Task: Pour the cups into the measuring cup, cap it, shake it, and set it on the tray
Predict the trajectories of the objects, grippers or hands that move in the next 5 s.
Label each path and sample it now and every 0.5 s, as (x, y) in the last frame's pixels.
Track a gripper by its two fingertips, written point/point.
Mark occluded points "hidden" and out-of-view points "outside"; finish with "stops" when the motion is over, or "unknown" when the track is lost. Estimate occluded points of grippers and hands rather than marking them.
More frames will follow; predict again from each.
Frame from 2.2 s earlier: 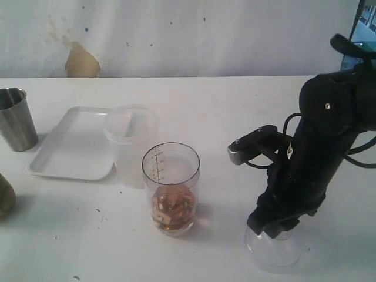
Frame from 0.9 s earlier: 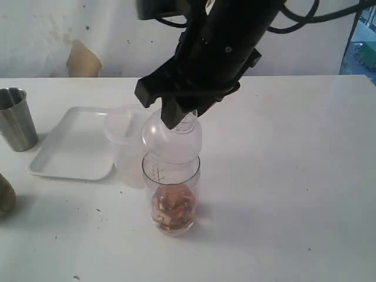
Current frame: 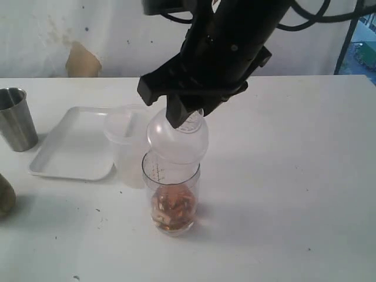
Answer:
clear domed strainer lid: (178, 136) (177, 143) (179, 150) (179, 151) (177, 148) (175, 148) (172, 155) (170, 153) (166, 151) (171, 159) (169, 158)
robot's right gripper: (171, 122)/(198, 112) (170, 130)/(197, 119) (169, 137)/(195, 126) (169, 137)/(195, 126) (170, 134)/(196, 122) (165, 132)/(192, 121) (160, 140)/(186, 129) (155, 145)/(180, 132) (149, 147)/(173, 133) (159, 157)/(183, 142) (155, 155)/(178, 138)

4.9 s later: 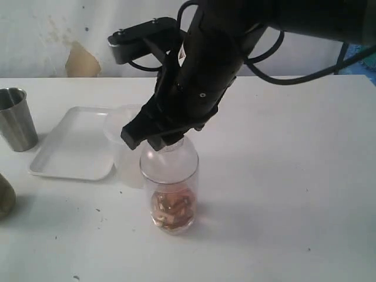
clear domed strainer lid: (169, 157) (169, 160) (168, 159) (165, 156) (162, 153) (160, 148) (162, 140) (163, 131) stops
clear measuring cup with brown pieces: (170, 188) (169, 191) (169, 189) (166, 189) (164, 188) (162, 184) (163, 176) (164, 168) stops
robot's right gripper: (155, 155)/(177, 138) (159, 184)/(195, 154) (163, 153)/(201, 118) (157, 195)/(193, 152) (165, 229)/(196, 193) (154, 201)/(187, 169) (163, 197)/(202, 167) (145, 193)/(191, 156) (136, 182)/(183, 148) (135, 173)/(183, 143) (135, 168)/(185, 145)

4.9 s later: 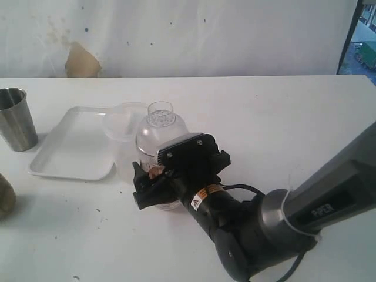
clear domed strainer lid: (162, 131) (162, 127) (162, 127) (192, 89) (194, 86) (195, 83) (203, 83) (207, 84) (207, 79) (222, 58) (191, 57)
clear measuring cup with brown pieces: (164, 167) (163, 164) (163, 164) (193, 137) (195, 136) (197, 134) (204, 135) (208, 136) (209, 130) (223, 105) (208, 96)
robot's right gripper: (136, 168)/(186, 145) (135, 163)/(177, 145) (135, 163)/(177, 145) (159, 127)/(208, 108) (169, 117)/(219, 95) (164, 124)/(213, 100) (168, 125)/(215, 103) (170, 126)/(217, 105) (171, 127)/(216, 105) (193, 95)/(235, 77) (180, 95)/(212, 65)

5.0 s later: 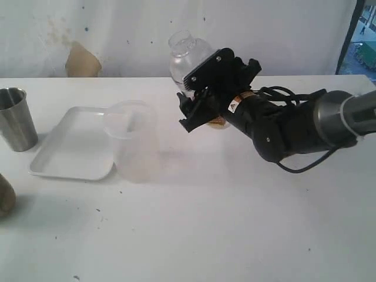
clear domed strainer lid: (191, 57) (176, 56) (165, 63) (155, 69) (154, 75) (154, 76) (154, 74) (152, 72) (149, 68) (146, 62) (142, 59)
clear measuring cup with brown pieces: (208, 96) (203, 89) (203, 81) (203, 73) (203, 67) (199, 57) (196, 47) (192, 39) (188, 32) (186, 26) (181, 19)
robot's right gripper: (180, 95)/(212, 65) (177, 92)/(202, 57) (172, 89)/(189, 49) (179, 92)/(184, 49) (185, 87)/(178, 46) (186, 79)/(175, 40) (186, 68)/(169, 31) (182, 64)/(162, 29) (178, 58)/(155, 25) (176, 47)/(154, 13) (170, 39)/(146, 7)

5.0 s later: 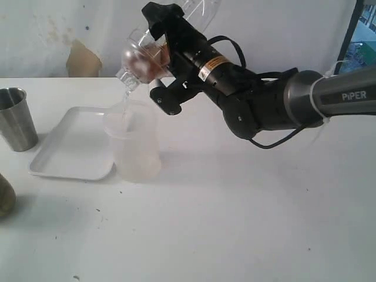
clear domed strainer lid: (142, 59) (137, 61) (139, 75) (166, 73) (155, 76) (148, 79) (145, 85) (142, 92) (153, 84) (160, 79) (159, 80)
clear measuring cup with brown pieces: (181, 19) (173, 18) (170, 28) (199, 32) (185, 32) (175, 33) (167, 36) (161, 39) (177, 36) (186, 34) (184, 35)
robot's right gripper: (170, 39)/(146, 7) (162, 37)/(136, 7) (162, 50)/(135, 23) (189, 56)/(164, 28) (176, 55)/(149, 28) (170, 53)/(141, 28) (164, 56)/(133, 35) (159, 57)/(127, 39) (181, 55)/(153, 32) stops

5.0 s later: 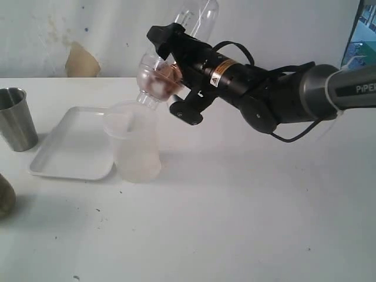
clear domed strainer lid: (159, 80) (162, 46) (208, 11) (228, 13) (231, 36) (247, 72) (250, 79) (253, 82) (254, 85) (254, 85) hidden
clear measuring cup with brown pieces: (184, 35) (202, 40) (214, 43) (220, 60) (228, 85) (246, 115) (248, 122) stops
robot's right gripper: (179, 55)/(151, 32) (186, 56)/(181, 14) (206, 11)/(240, 11) (194, 29)/(229, 26) (216, 87)/(250, 80) (225, 109)/(256, 98) (223, 104)/(261, 86) (230, 85)/(272, 67) (229, 58)/(275, 36) (209, 51)/(232, 45) (202, 123)/(221, 115)

